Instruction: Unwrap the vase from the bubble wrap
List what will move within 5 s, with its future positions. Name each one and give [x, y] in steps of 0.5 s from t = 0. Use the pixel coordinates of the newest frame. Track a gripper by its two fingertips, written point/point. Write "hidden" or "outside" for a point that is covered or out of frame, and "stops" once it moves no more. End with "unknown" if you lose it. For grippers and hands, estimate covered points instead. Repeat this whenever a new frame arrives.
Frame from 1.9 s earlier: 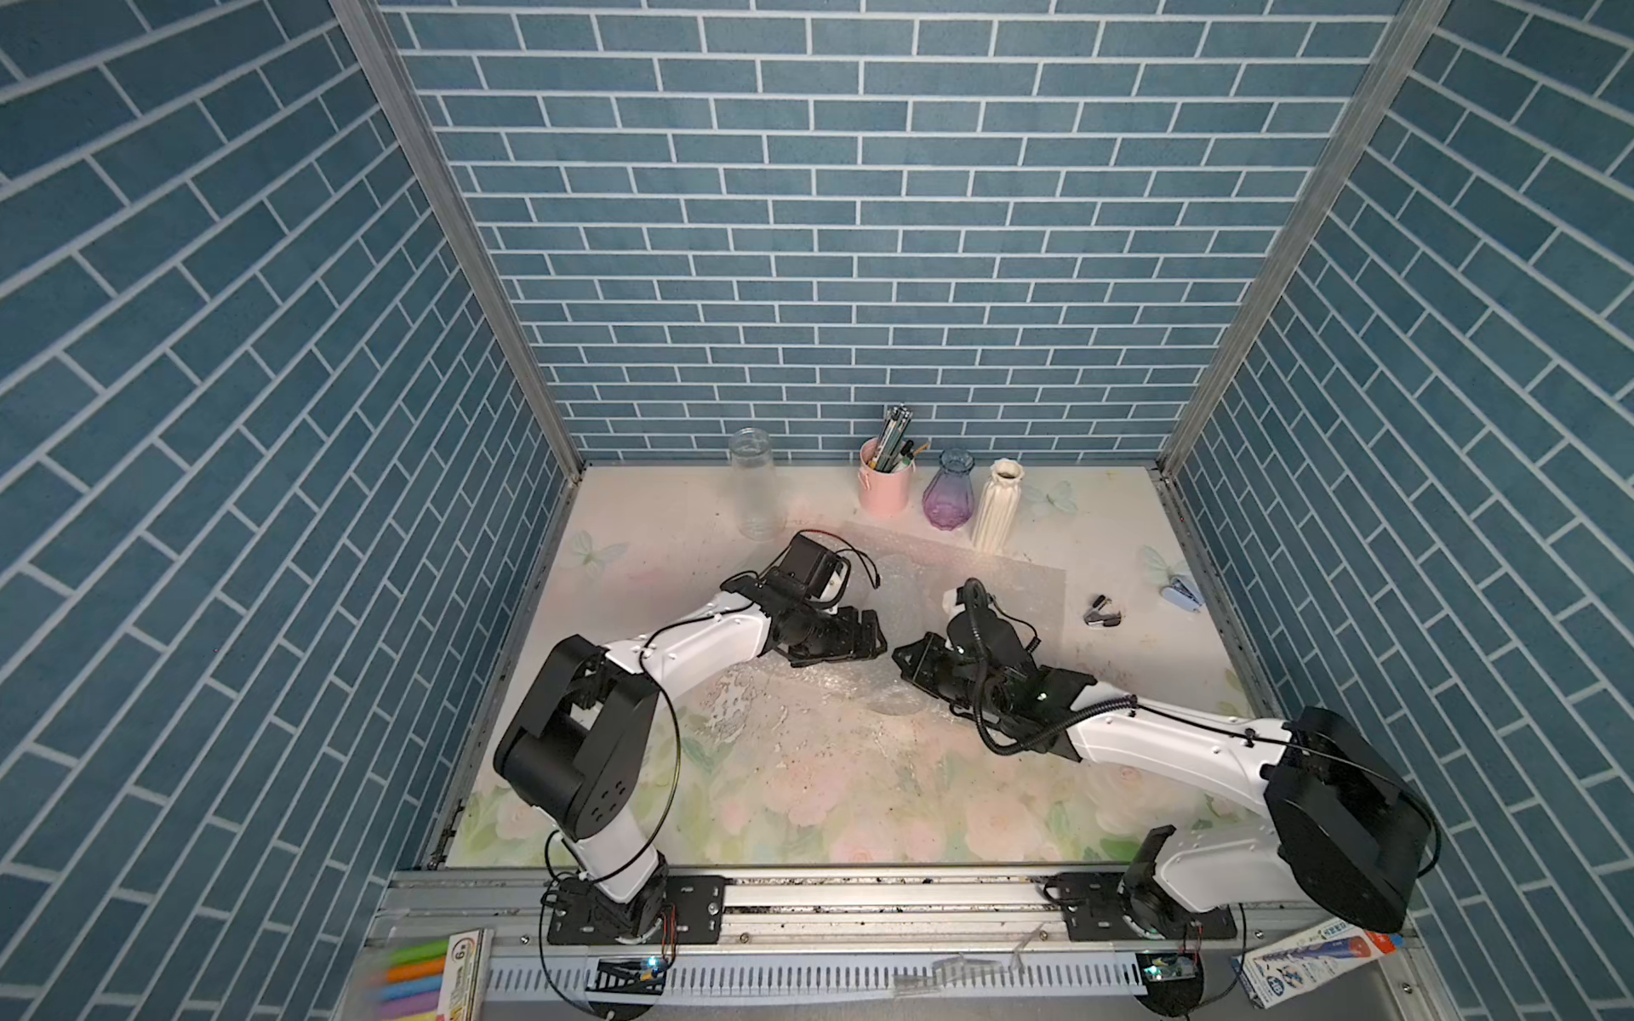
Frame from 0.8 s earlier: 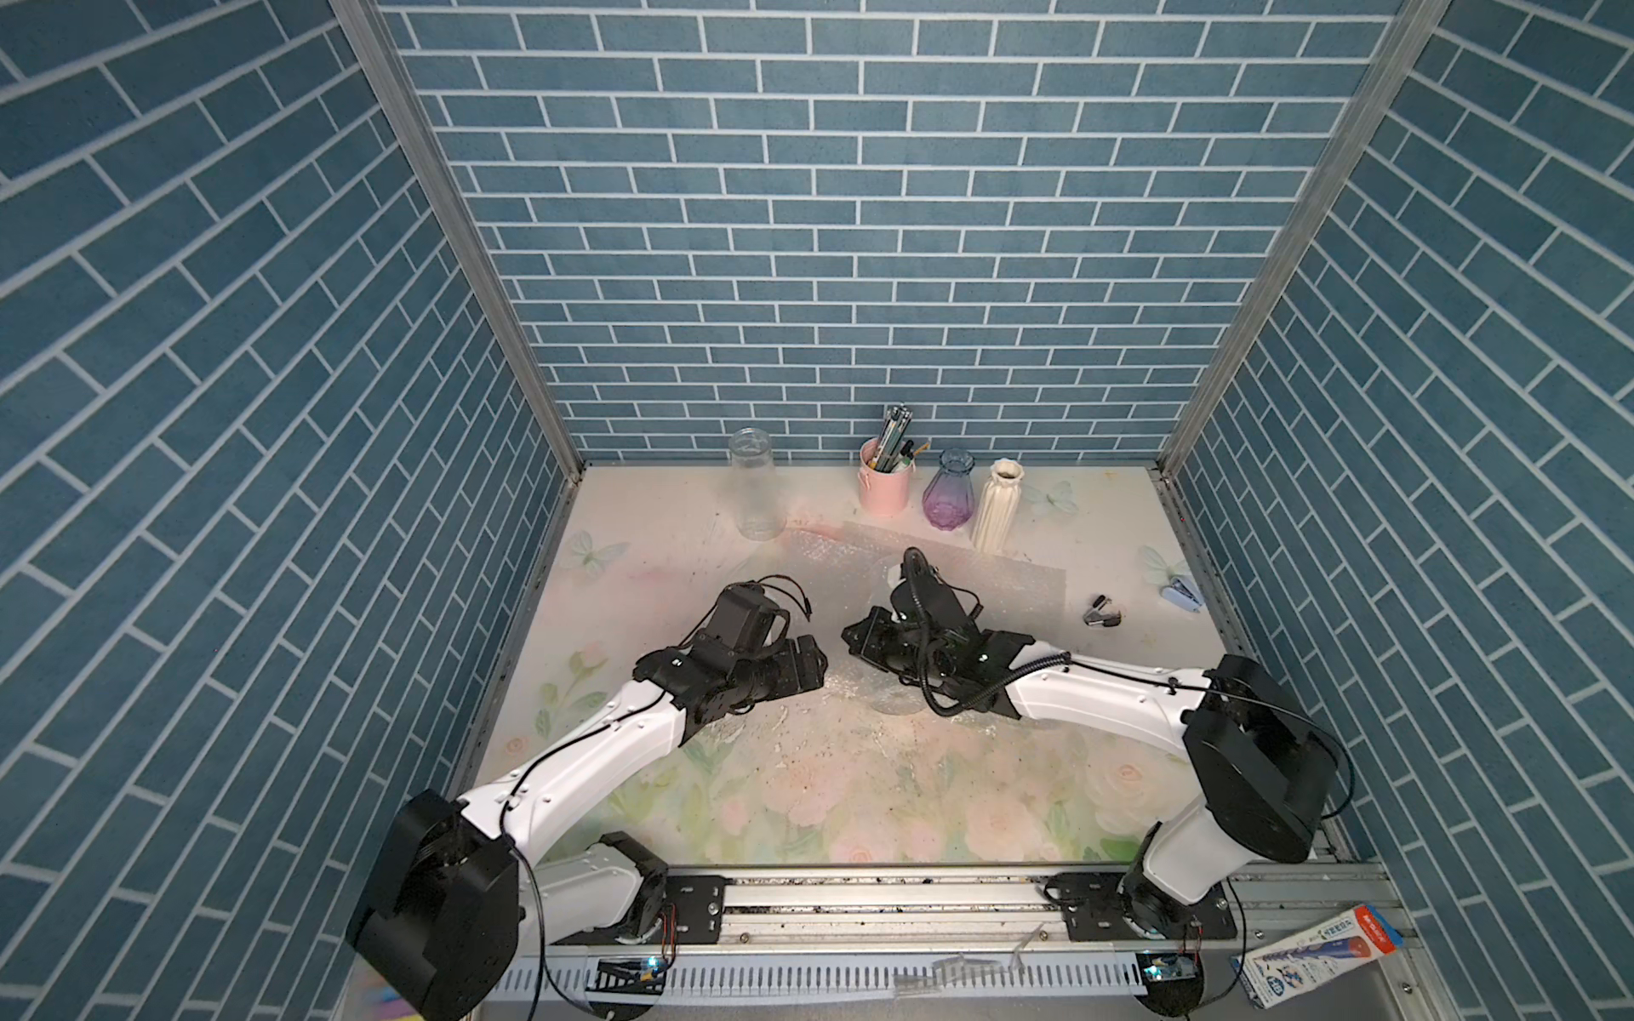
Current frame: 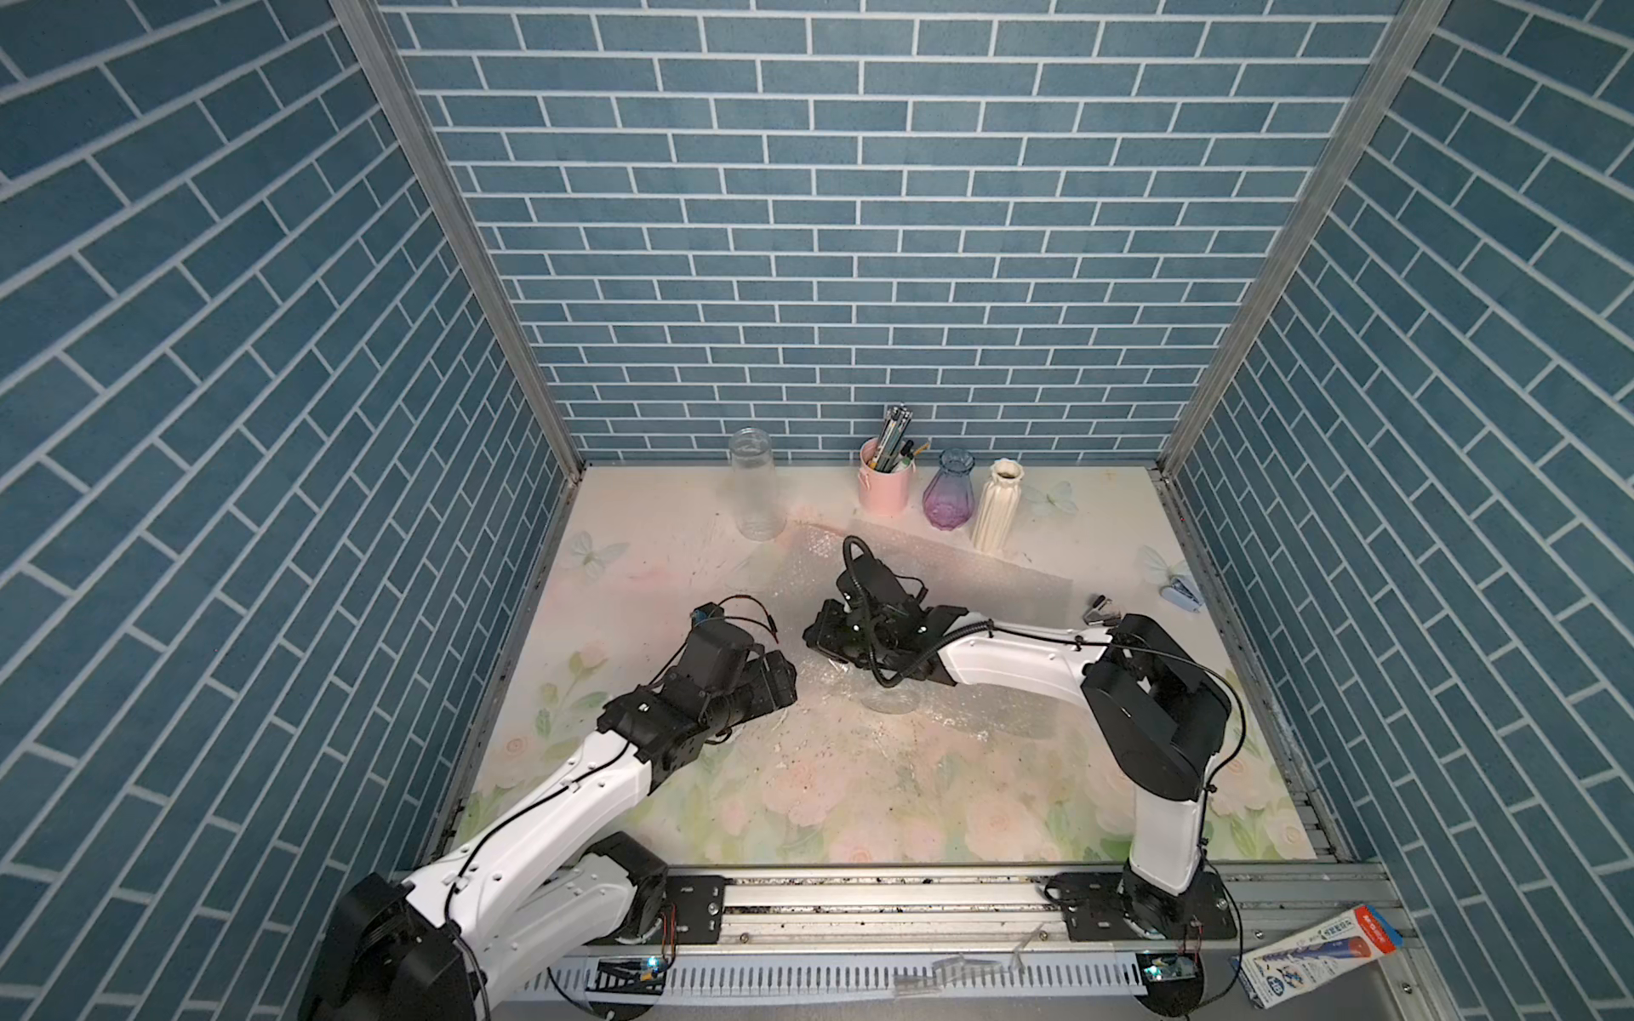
left gripper: [794, 694]/[789, 679] [797, 674]/[792, 656] [840, 641]/[840, 620] [901, 620]/[911, 605] [928, 616]/[938, 605] [941, 617]/[951, 607] [947, 619]/[957, 609] [953, 622]/[963, 612] [954, 619]/[964, 609] stops
right gripper: [804, 641]/[809, 630] [820, 579]/[830, 567] [940, 567]/[950, 554] [996, 613]/[1003, 600] [1011, 615]/[1019, 606] [1019, 616]/[1027, 608] stops

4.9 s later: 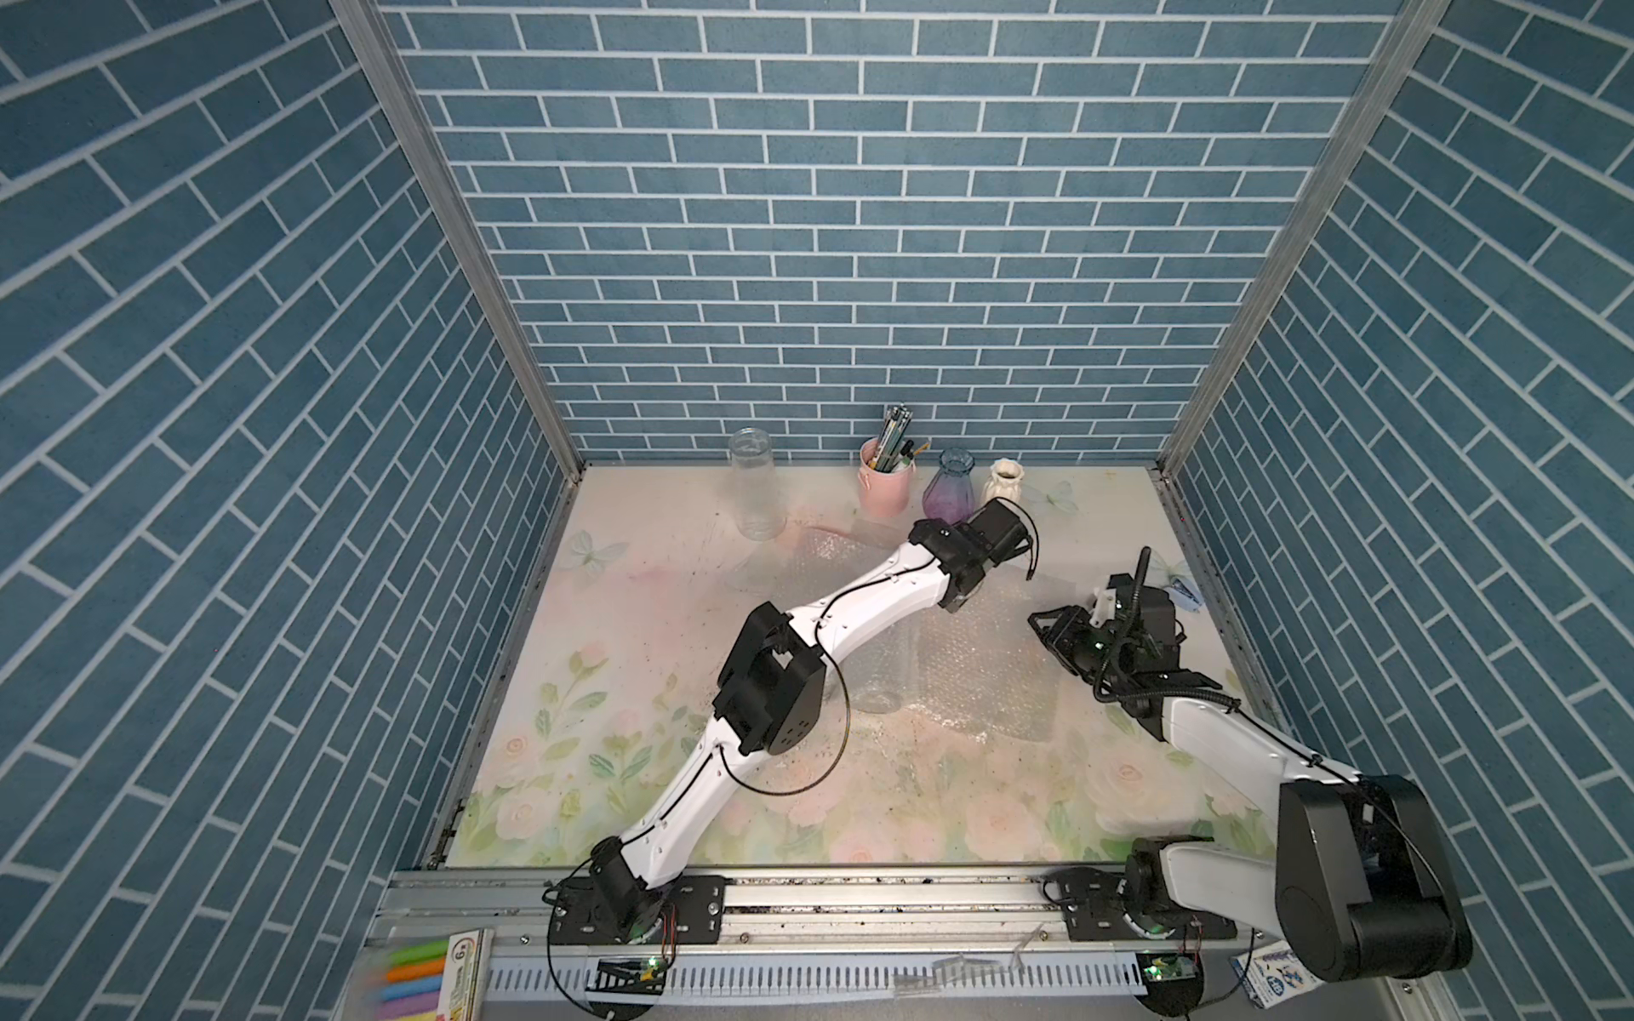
left gripper: [950, 610]/[960, 600] [948, 606]/[958, 596] [946, 611]/[956, 600] [944, 620]/[954, 610] [943, 627]/[953, 617] [947, 626]/[957, 616] [947, 627]/[957, 617] [947, 625]/[957, 615] [945, 618]/[956, 607] [928, 604]/[941, 593] [891, 633]/[904, 617]
right gripper: [1029, 620]/[1037, 613] [1029, 622]/[1037, 614] [1029, 623]/[1037, 615] [1029, 623]/[1037, 615] [1029, 623]/[1037, 615] [1029, 623]/[1037, 615] [1029, 623]/[1037, 615] [1028, 623]/[1036, 615] [1020, 624]/[1028, 616] [990, 624]/[997, 614] [960, 604]/[967, 593]

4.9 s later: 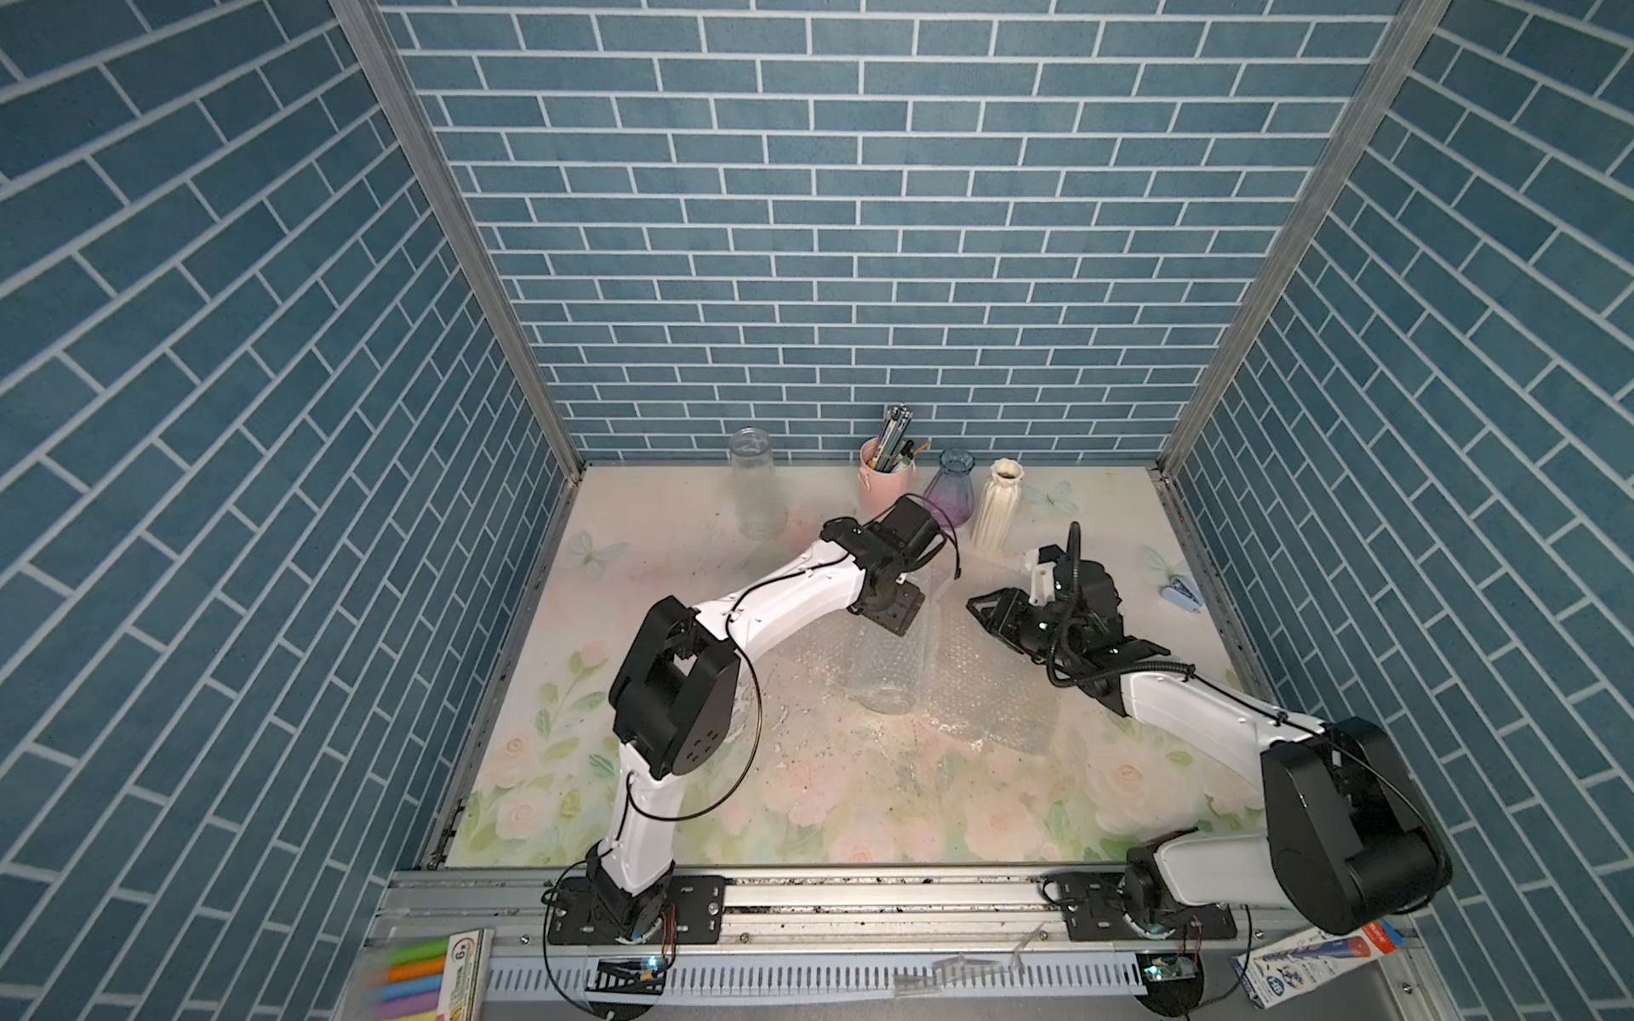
right gripper: [965, 607]/[973, 597] [938, 588]/[946, 578] [921, 580]/[929, 570] stops

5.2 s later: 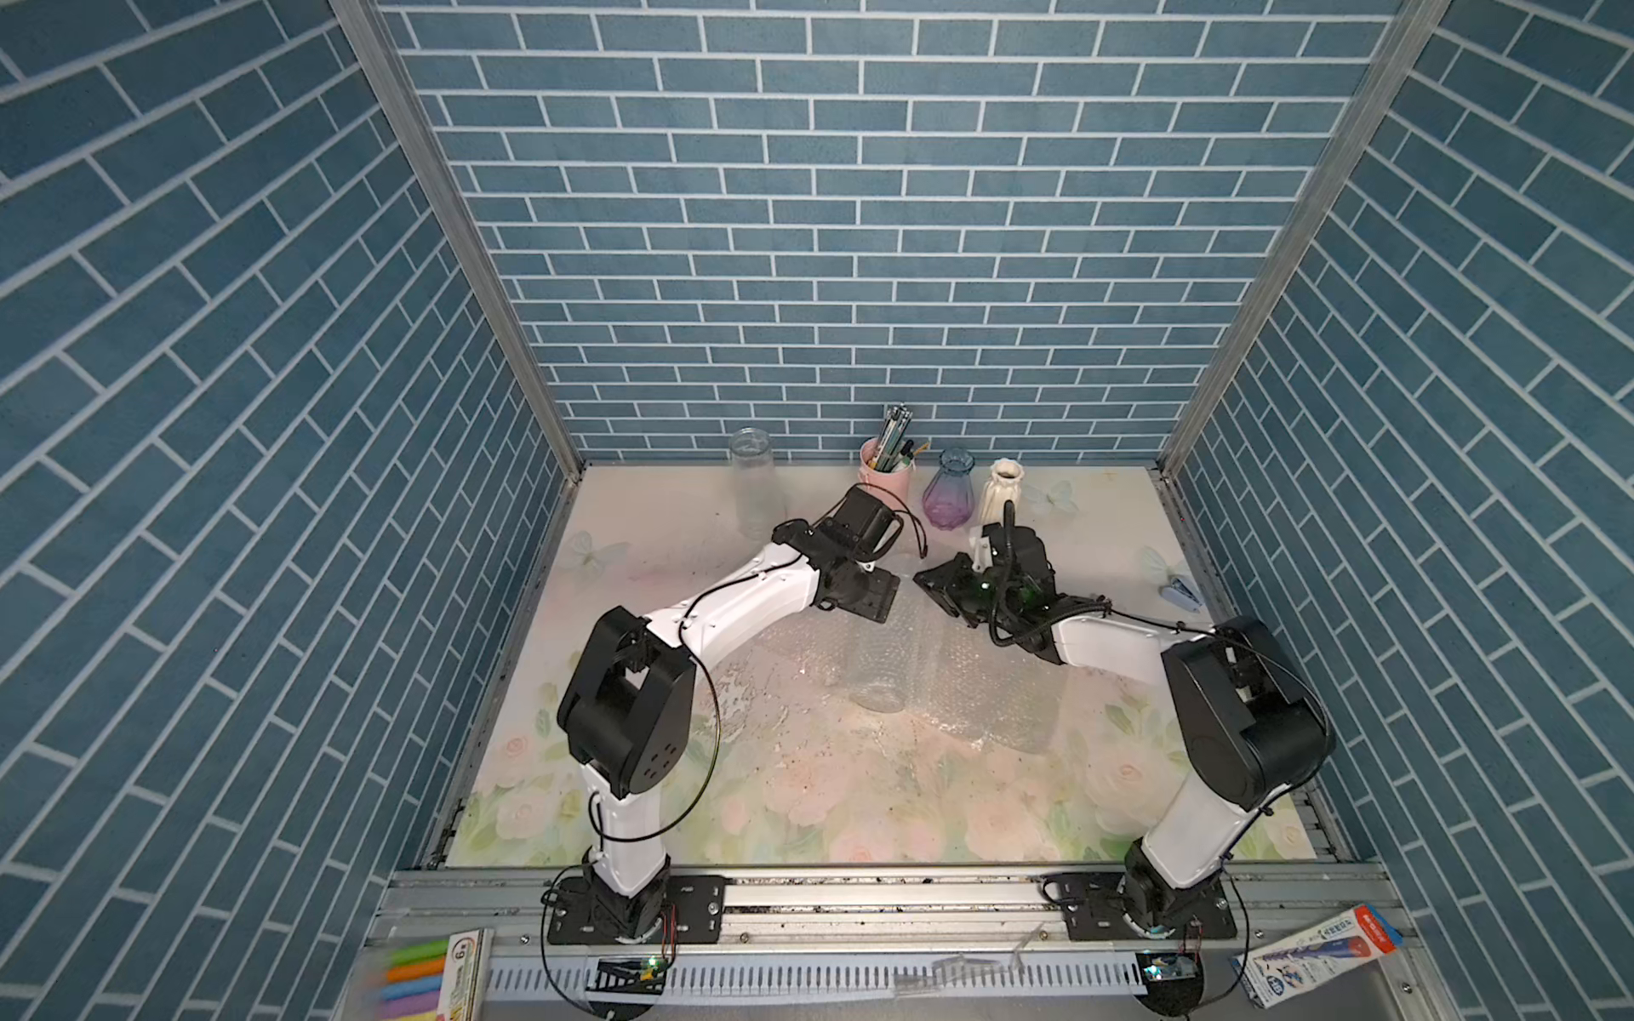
left gripper: [876, 623]/[886, 607] [876, 624]/[887, 608] [878, 625]/[888, 610] [876, 625]/[887, 610] [869, 624]/[876, 606] [856, 628]/[860, 607] [844, 641]/[848, 620] [834, 654]/[836, 634] [831, 667]/[833, 647] stops
right gripper: [911, 582]/[919, 574] [915, 581]/[923, 573] [912, 588]/[920, 580] [913, 582]/[921, 574] [908, 569]/[916, 560] [891, 552]/[899, 541] [864, 540]/[873, 528] [846, 532]/[856, 520] [856, 549]/[865, 536] [853, 593]/[861, 580] [886, 608]/[894, 597]

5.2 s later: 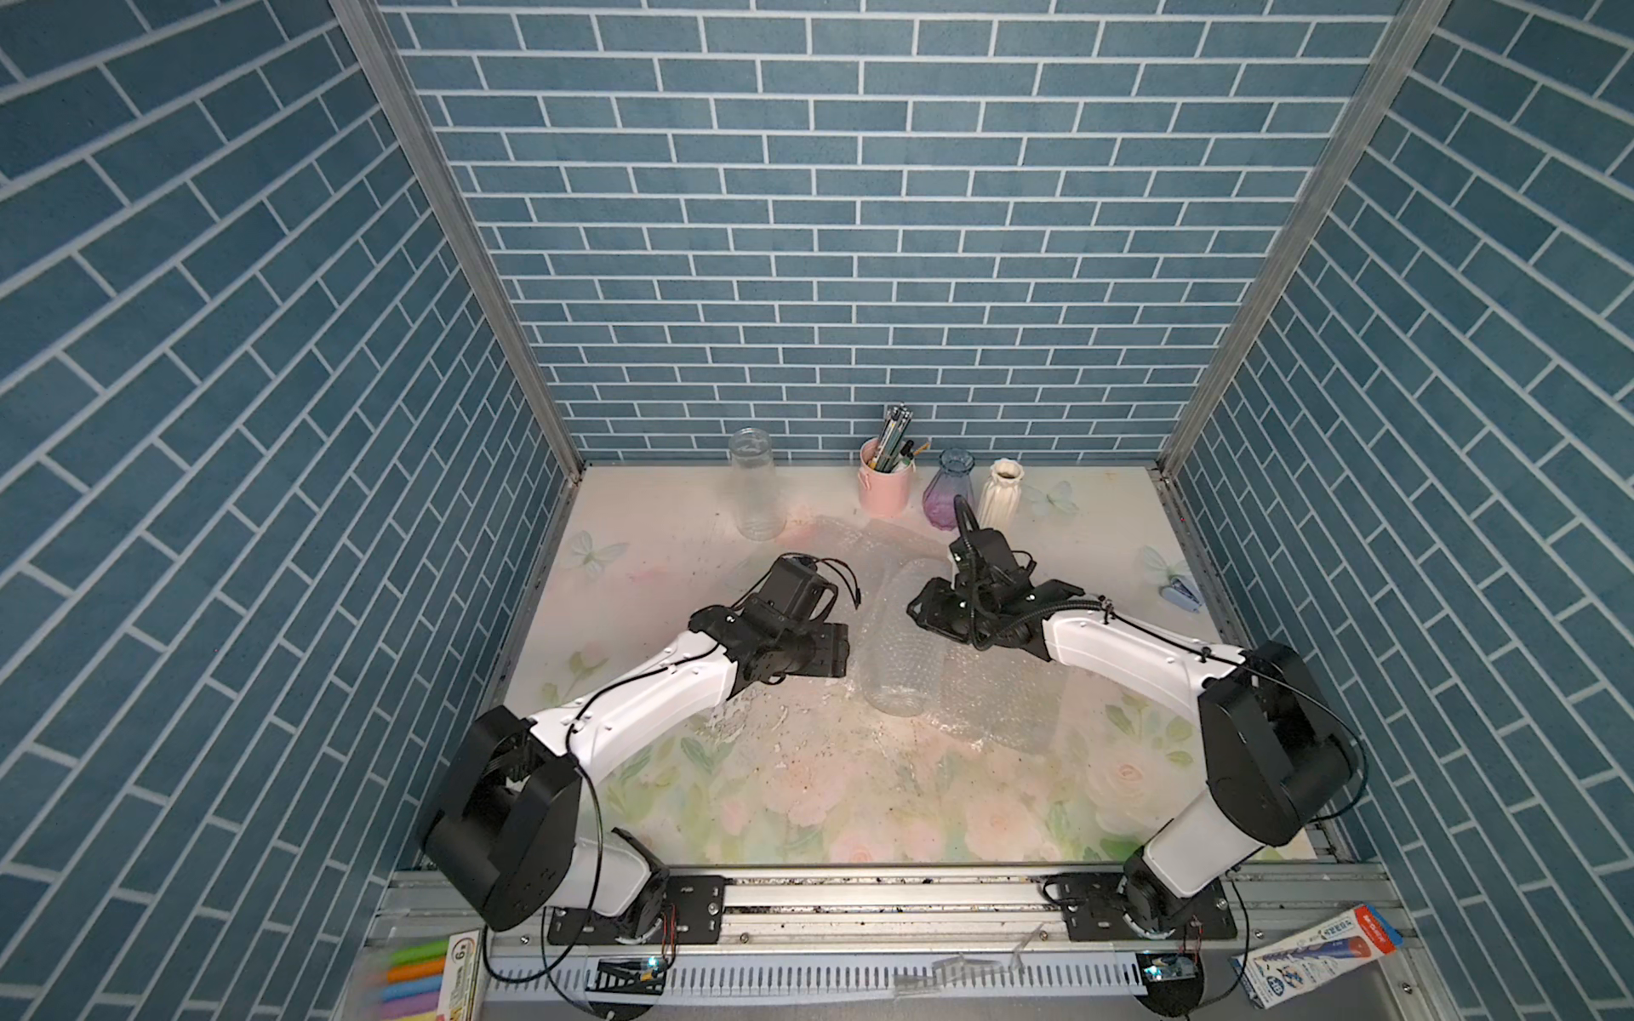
left gripper: [845, 666]/[848, 648] [873, 661]/[878, 646] [919, 663]/[926, 647] [963, 670]/[970, 654] [1014, 685]/[1023, 670] [1035, 666]/[1047, 647] [959, 607]/[969, 586] [865, 611]/[869, 590] [848, 636]/[851, 616] [846, 653]/[848, 633] [854, 660]/[857, 639]
right gripper: [906, 615]/[914, 602] [963, 648]/[968, 633] [1010, 639]/[1016, 620] [1052, 635]/[1059, 614] [1085, 637]/[1091, 613] [1109, 634]/[1114, 605] [1068, 625]/[1070, 598] [955, 616]/[955, 593] [901, 599]/[915, 591] [876, 586]/[905, 591] [883, 582]/[920, 596]

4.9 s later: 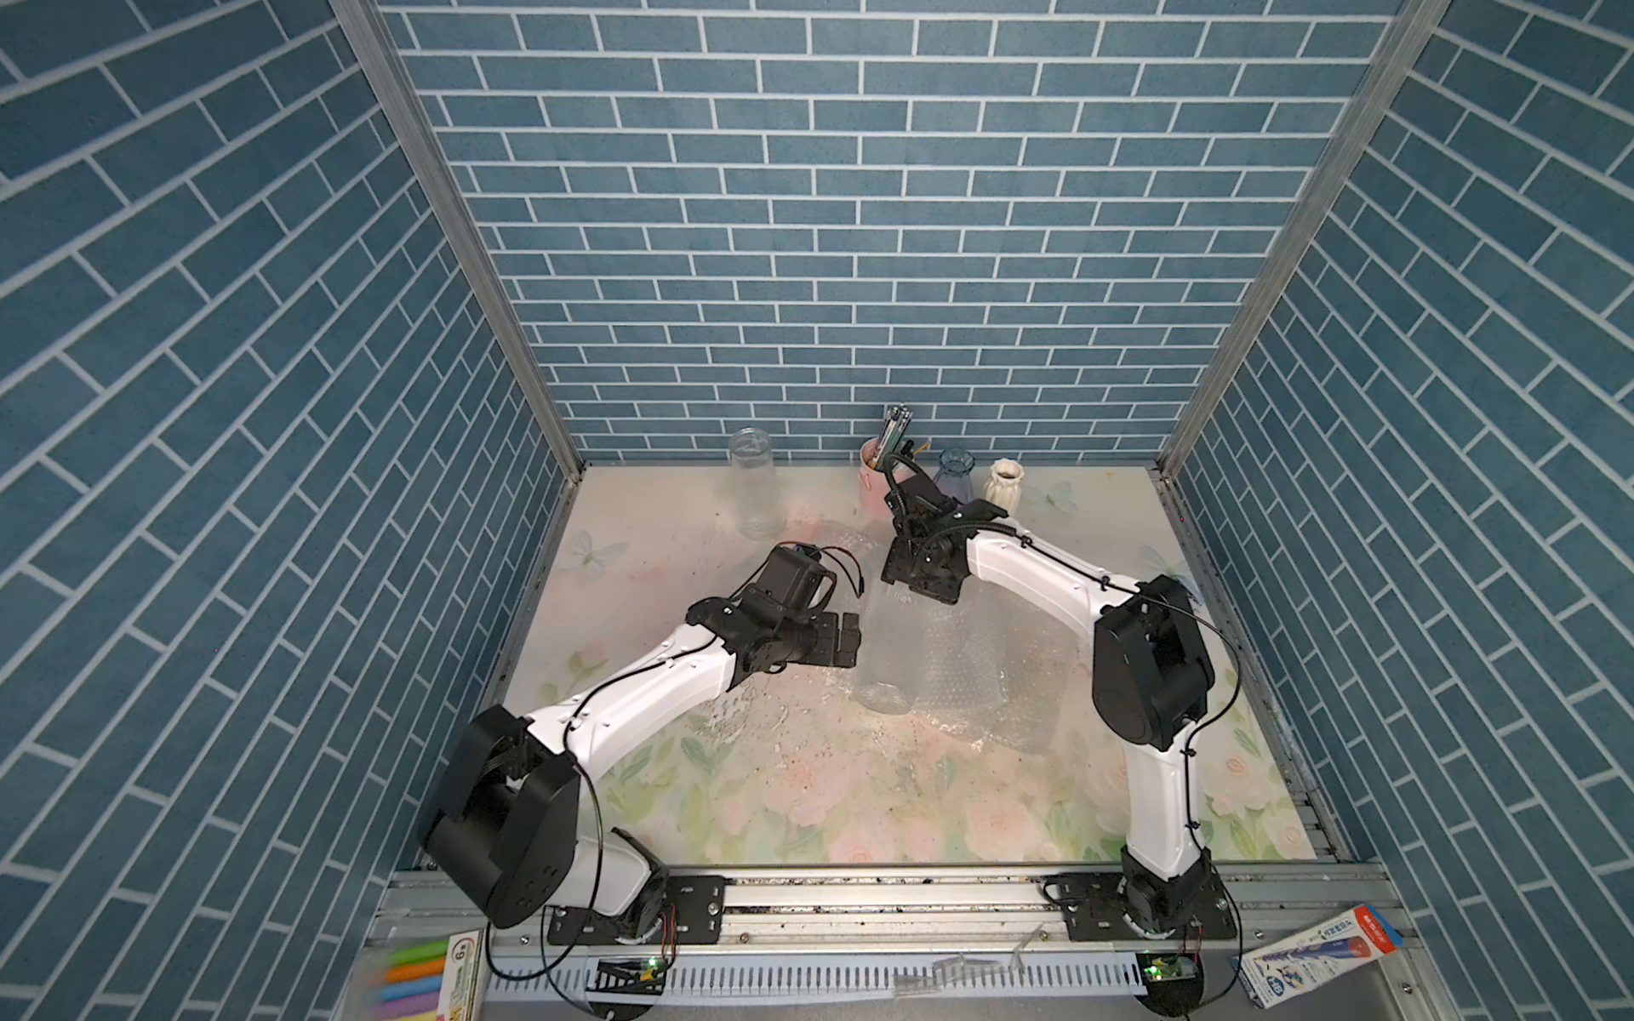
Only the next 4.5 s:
clear glass vase: [894, 633] [894, 633] [894, 633] [895, 634] [896, 639] [900, 649] [909, 661] [935, 646] [974, 617] [1038, 576]
right gripper: [883, 582]/[919, 595] [880, 584]/[922, 599] [878, 588]/[922, 603] [881, 588]/[922, 602] [881, 590]/[920, 602] [882, 600]/[920, 608] [891, 610]/[927, 615] [919, 604]/[952, 609] [959, 579]/[992, 586] [1024, 541]/[1058, 549]

